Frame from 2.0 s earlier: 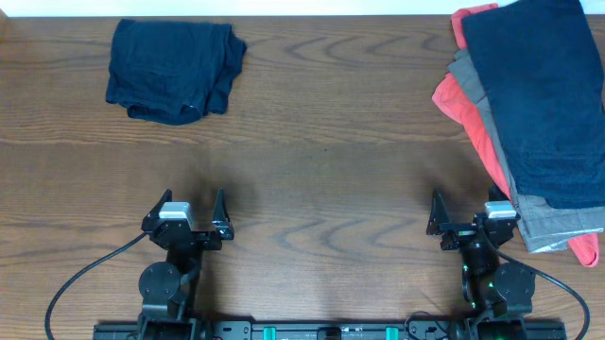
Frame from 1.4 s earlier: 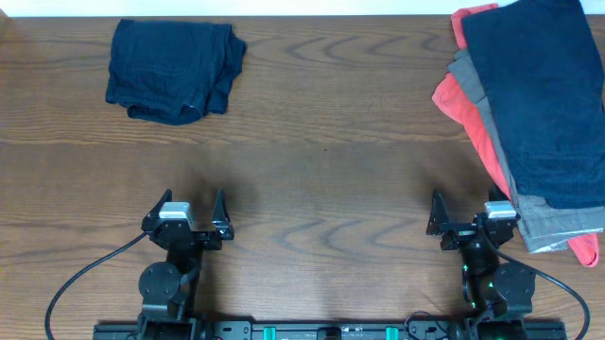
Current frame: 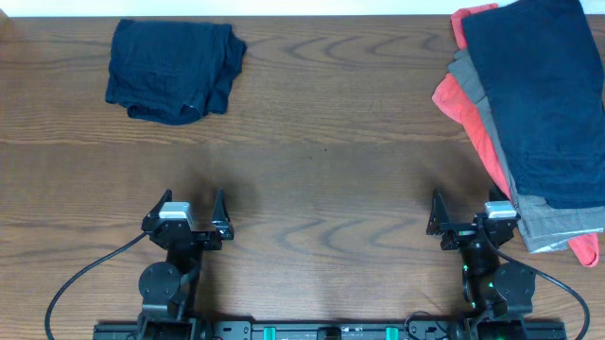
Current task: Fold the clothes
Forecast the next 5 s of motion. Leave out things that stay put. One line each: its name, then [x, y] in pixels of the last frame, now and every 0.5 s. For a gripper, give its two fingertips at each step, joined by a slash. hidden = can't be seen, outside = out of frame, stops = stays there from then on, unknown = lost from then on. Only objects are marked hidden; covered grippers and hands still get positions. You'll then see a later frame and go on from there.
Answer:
navy blue shorts: [542, 102] [542, 102] [542, 102] [542, 102] [542, 102] [542, 102] [542, 102] [542, 102] [542, 102] [540, 98] [431, 100]
robot's left gripper: [170, 192]/[219, 191] [170, 192]/[219, 191] [170, 192]/[219, 191] [169, 192]/[219, 191] [163, 175]/[217, 176] [183, 143]/[233, 146] [188, 148]/[236, 151] [191, 150]/[238, 153] [191, 151]/[238, 153] [191, 146]/[238, 149] [169, 146]/[217, 143]
robot's right gripper: [438, 191]/[488, 187] [439, 190]/[489, 188] [440, 189]/[491, 186] [442, 185]/[495, 180] [436, 185]/[489, 177] [437, 149]/[490, 142] [420, 109]/[467, 106] [483, 131]/[526, 137] [514, 137]/[526, 140] [497, 111]/[497, 111] [337, 115]/[338, 115]

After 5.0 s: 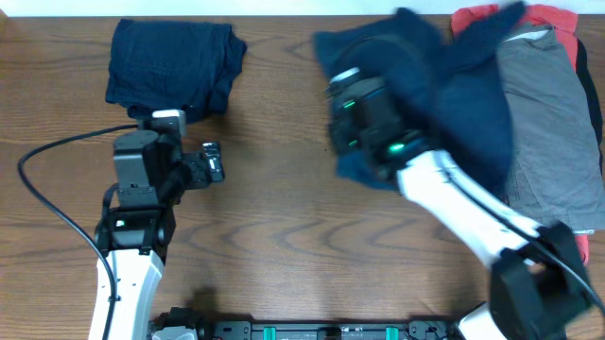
navy blue shorts: [431, 100] [371, 121] stops
grey shorts: [546, 133] [546, 133] [546, 133] [546, 133] [548, 132] [550, 131] [557, 124] [557, 124] [553, 123] [554, 125] [556, 128]
red garment: [525, 118] [525, 118] [525, 118] [525, 118] [526, 116] [527, 113] [530, 102] stops
robot's left gripper: [169, 146]/[217, 143] [151, 153]/[199, 145] [151, 158]/[199, 150] [160, 166]/[205, 158] [159, 163]/[204, 155] [159, 163]/[204, 155] [159, 163]/[204, 155] [159, 160]/[204, 152] [171, 163]/[214, 158] [180, 154]/[222, 152] [229, 128]/[267, 135]
robot's right gripper: [337, 115]/[338, 115] [274, 162]/[295, 146] [366, 134]/[411, 130] [448, 132]/[490, 148] [484, 148]/[514, 167] [503, 152]/[529, 172] [539, 150]/[563, 175] [526, 125]/[551, 147] [481, 98]/[515, 112] [429, 129]/[464, 136] [412, 136]/[448, 141]

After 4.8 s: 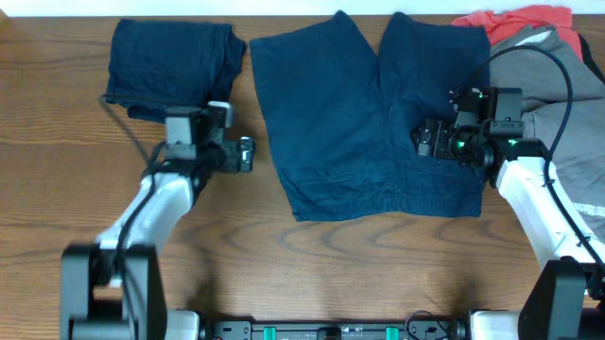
navy blue shorts: [372, 121] [372, 121] [372, 121] [372, 121] [342, 156] [326, 173] [316, 183] [317, 180] [350, 159] [373, 138] [378, 134]
robot's left gripper: [212, 139]/[252, 145] [243, 115]/[281, 124] [257, 128]/[285, 132] [275, 143]/[278, 143] [239, 188]/[240, 188] [207, 213]/[238, 209] [192, 186]/[235, 178] [183, 168]/[227, 160] [188, 165]/[230, 158] [196, 157]/[236, 152] [210, 160]/[247, 155]
robot's right gripper: [413, 133]/[449, 138] [413, 137]/[447, 142] [413, 137]/[447, 142] [413, 137]/[447, 142] [416, 135]/[445, 141] [406, 137]/[437, 142] [410, 166]/[442, 172] [423, 159]/[423, 159] [450, 103]/[450, 103] [448, 62]/[489, 60] [433, 77]/[477, 75]

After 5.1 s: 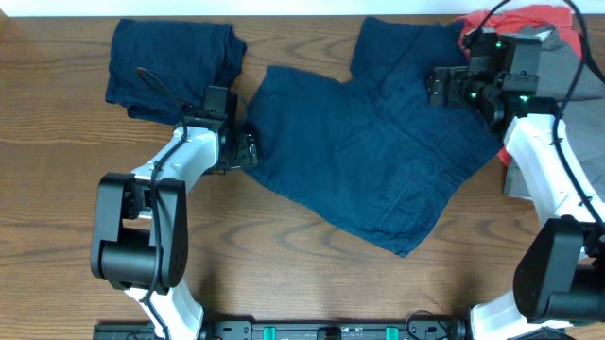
navy blue shorts: [378, 134] [371, 138] [337, 157] [316, 167] [309, 170] [313, 168] [331, 158] [347, 146] stops
robot's left gripper: [213, 162]/[247, 157] [226, 169]/[227, 169] [188, 190]/[189, 190] [164, 207]/[165, 207] [151, 196]/[178, 183] [149, 186]/[185, 168] [170, 171]/[203, 157] [208, 121]/[238, 114] [248, 73]/[280, 71] [260, 60]/[290, 57] [270, 71]/[296, 67]
robot's right gripper: [426, 78]/[469, 76] [404, 91]/[446, 89] [403, 97]/[445, 97] [417, 120]/[460, 129] [420, 132]/[458, 142] [443, 144]/[444, 144] [452, 110]/[452, 110] [455, 80]/[455, 80] [433, 70]/[476, 72] [428, 50]/[477, 48] [423, 52]/[471, 51]

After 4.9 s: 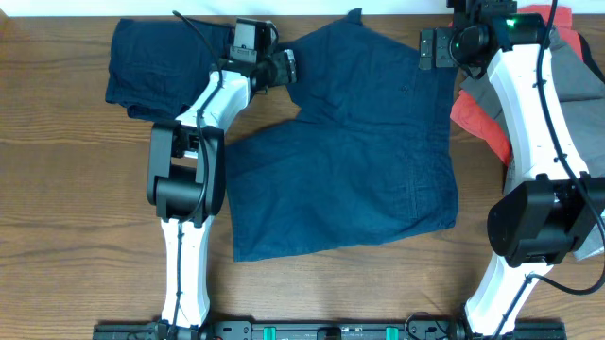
navy blue shorts: [348, 147] [348, 147] [345, 148] [335, 150] [325, 152] [325, 152] [331, 149] [343, 144] [354, 141] stops
robot's left gripper: [268, 69]/[296, 64] [285, 71]/[301, 68] [289, 80]/[290, 79] [241, 105]/[242, 105] [224, 130]/[241, 128] [191, 86]/[224, 84] [188, 83]/[222, 80] [191, 86]/[224, 84] [190, 92]/[228, 89] [157, 165]/[195, 148] [212, 239]/[233, 211]
robot's right gripper: [423, 52]/[472, 50] [424, 55]/[470, 53] [425, 58]/[468, 57] [419, 64]/[460, 66] [406, 81]/[451, 84] [394, 110]/[428, 111] [396, 111]/[428, 109] [424, 110]/[461, 104] [430, 113]/[473, 112] [483, 114]/[543, 135] [454, 174]/[493, 202]

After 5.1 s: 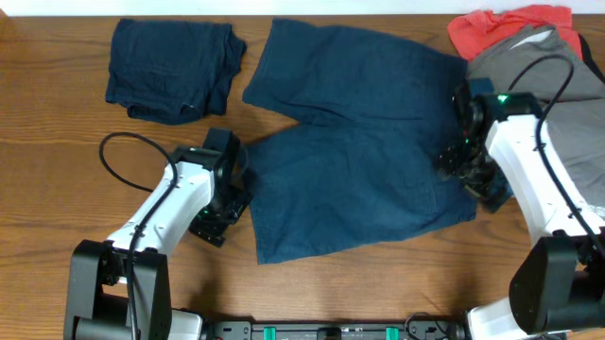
robot's left gripper: [219, 240]/[239, 213] [232, 231]/[253, 203] [243, 227]/[259, 199] [253, 245]/[267, 218] [255, 256]/[270, 226] [261, 260]/[273, 237] [268, 248]/[268, 247] [252, 235]/[252, 235] stops
robot's right gripper: [448, 180]/[485, 209] [434, 183]/[468, 221] [440, 200]/[471, 240] [441, 200]/[471, 240] [439, 195]/[469, 235] [439, 193]/[469, 233] [440, 194]/[468, 231] [449, 193]/[476, 230] [440, 202]/[466, 237] [439, 209]/[463, 242] [446, 233]/[446, 233]

